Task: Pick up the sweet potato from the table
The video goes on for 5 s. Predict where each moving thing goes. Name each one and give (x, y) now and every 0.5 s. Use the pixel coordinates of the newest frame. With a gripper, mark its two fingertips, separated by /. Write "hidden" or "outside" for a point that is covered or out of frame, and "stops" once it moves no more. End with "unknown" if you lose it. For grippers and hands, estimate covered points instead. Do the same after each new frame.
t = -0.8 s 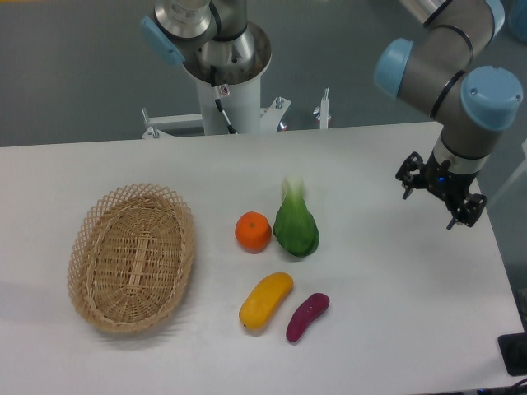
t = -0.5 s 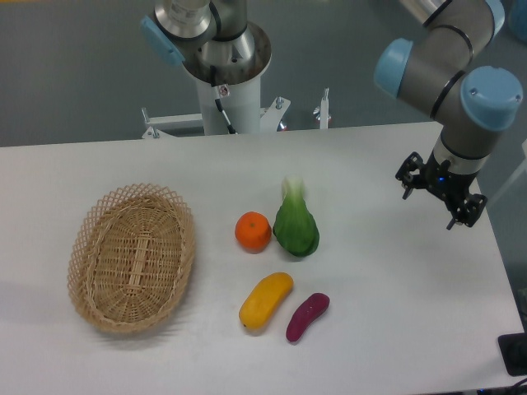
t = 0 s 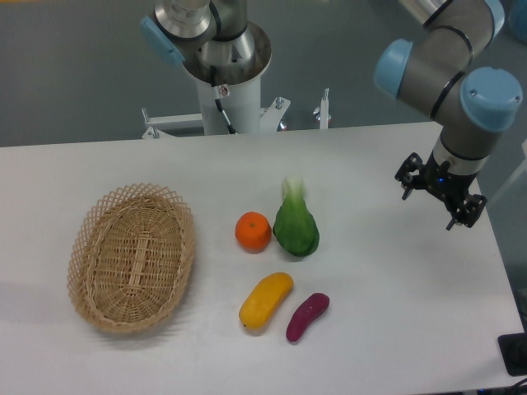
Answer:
purple sweet potato: (307, 317) (307, 317) (307, 317) (307, 317) (308, 319) (308, 321) (336, 298) (371, 267) (400, 242) (415, 229) (427, 218)
gripper: (449, 224)/(408, 197) (436, 229)/(396, 202) (391, 279)/(350, 255) (355, 304)/(315, 281) (339, 315)/(301, 292) (316, 307)/(314, 306) (326, 297)/(326, 297) (372, 250)/(372, 250) (407, 224)/(407, 224) (423, 209)/(423, 209) (433, 207)/(433, 207)

